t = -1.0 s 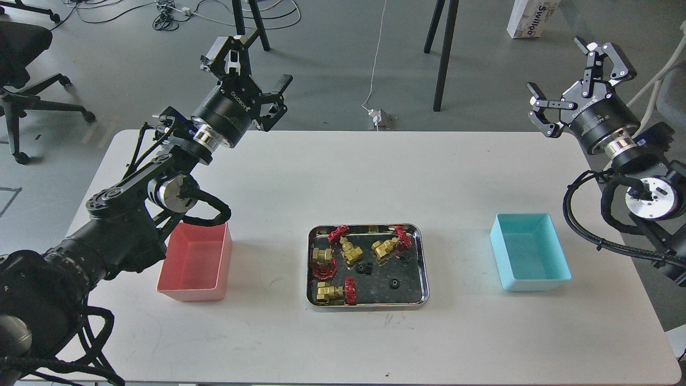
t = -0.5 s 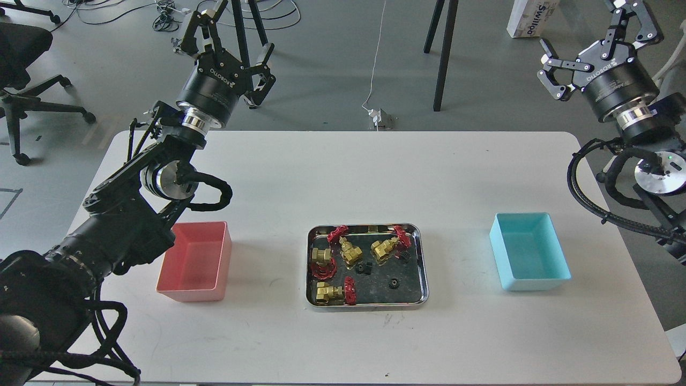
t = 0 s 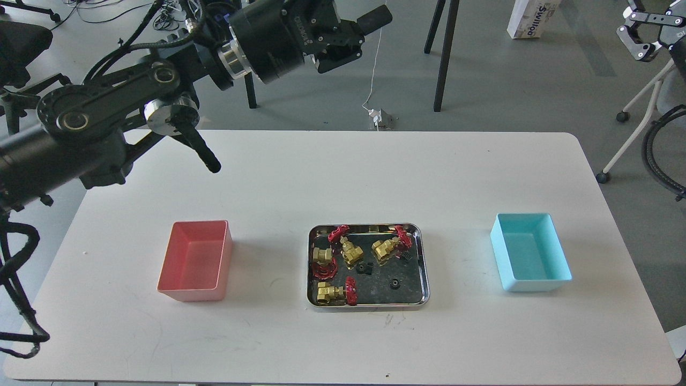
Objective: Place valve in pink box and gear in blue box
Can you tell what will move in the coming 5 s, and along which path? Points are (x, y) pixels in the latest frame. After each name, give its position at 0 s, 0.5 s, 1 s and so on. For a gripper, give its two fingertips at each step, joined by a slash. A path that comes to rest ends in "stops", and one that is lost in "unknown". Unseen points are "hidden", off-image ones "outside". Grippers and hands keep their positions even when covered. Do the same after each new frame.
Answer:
brass valve with red handwheel: (323, 263) (323, 263) (323, 263) (323, 263) (323, 263) (324, 263) (325, 257) (272, 251) (218, 245) (192, 247) (203, 261)
robot's left gripper: outside/(387, 40) (340, 196)/(313, 169) (327, 263)/(305, 234) (327, 264)/(308, 237) (322, 271)/(309, 249) (323, 263)/(319, 256) (325, 253)/(322, 249) (288, 195)/(284, 192) (197, 220)/(193, 216) (186, 240)/(181, 235) (204, 261)/(188, 247)
robot's right gripper: outside outside/(565, 54) outside outside/(525, 41) outside/(525, 49) (562, 4)/(525, 58) (562, 8)/(526, 61) outside outside/(542, 17) outside/(554, 35) outside/(563, 40)

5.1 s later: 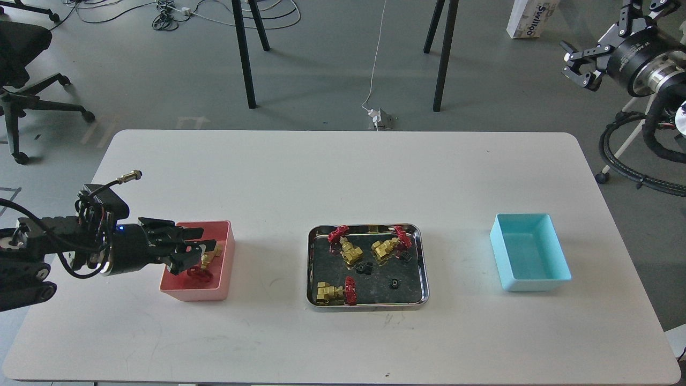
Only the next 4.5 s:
small black gear: (393, 283) (393, 283) (393, 283) (393, 283) hidden hidden hidden (466, 208) (524, 232) hidden
robot's left gripper: (207, 257)/(190, 241) (243, 175)/(222, 169) outside/(338, 42) (317, 18)/(351, 70) (319, 29)/(352, 80) (318, 40)/(352, 89) (318, 41)/(351, 89) (325, 42)/(359, 91) (335, 44)/(368, 93) (304, 43)/(335, 89)
robot's right gripper: outside/(564, 40) outside/(520, 43) (391, 199)/(421, 184) (393, 273)/(407, 254) (383, 288)/(397, 270) (383, 292)/(394, 278) (392, 280)/(396, 275) (477, 196)/(483, 193) (514, 233)/(540, 221) (487, 138)/(523, 150)

